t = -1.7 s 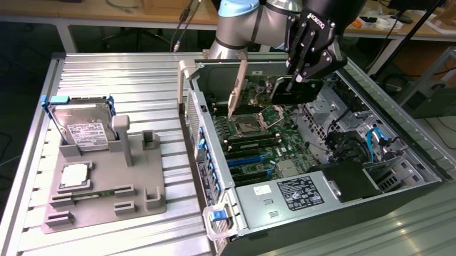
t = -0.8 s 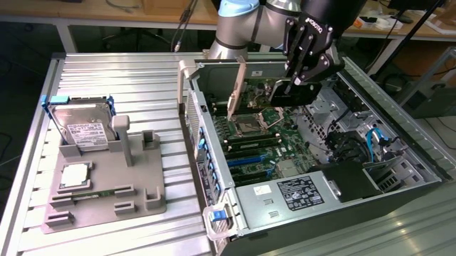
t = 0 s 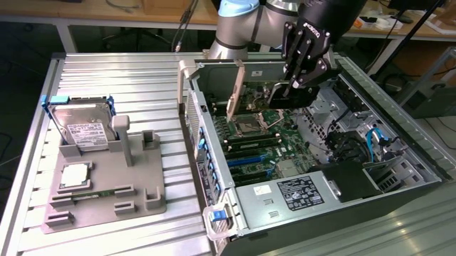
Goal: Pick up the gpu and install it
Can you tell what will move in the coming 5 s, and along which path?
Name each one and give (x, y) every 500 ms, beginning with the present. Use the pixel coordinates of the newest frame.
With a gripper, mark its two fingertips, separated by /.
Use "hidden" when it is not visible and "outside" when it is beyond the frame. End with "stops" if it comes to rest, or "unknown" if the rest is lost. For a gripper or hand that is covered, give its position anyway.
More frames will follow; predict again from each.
graphics card with metal bracket: (271, 96) (271, 97) (271, 98) (271, 99) (271, 100) (270, 101) (270, 102) stops
gripper: (285, 88)/(289, 94) (285, 89)/(289, 95) (285, 90)/(289, 96) (285, 91)/(289, 98) (284, 92)/(288, 99) (283, 94)/(287, 100) (283, 94)/(287, 101) stops

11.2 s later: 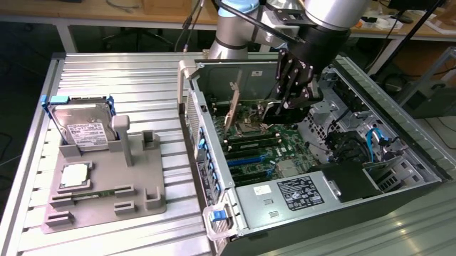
graphics card with metal bracket: (265, 113) (265, 113) (265, 113) (265, 113) (265, 115) (264, 117) (264, 119) (263, 121) (262, 123) (261, 126) (260, 129)
gripper: (278, 105)/(281, 112) (278, 105)/(281, 112) (278, 105)/(281, 112) (278, 105)/(281, 112) (278, 105)/(281, 112) (276, 109)/(279, 116) (276, 110)/(279, 117) (275, 112)/(278, 119) (273, 116)/(276, 122) (272, 118)/(275, 125) (270, 122)/(273, 128)

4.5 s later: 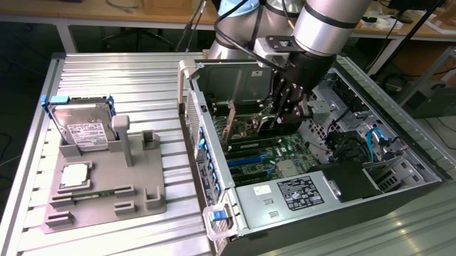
graphics card with metal bracket: (261, 126) (260, 129) (258, 132) (256, 135) (255, 137) (253, 139) (252, 140) (251, 142) stops
gripper: (272, 118)/(275, 125) (270, 122)/(273, 128) (269, 125)/(272, 132) (268, 128)/(270, 134) (266, 131)/(268, 137) (263, 132)/(266, 139) (260, 134)/(263, 141) (258, 136)/(260, 142) stops

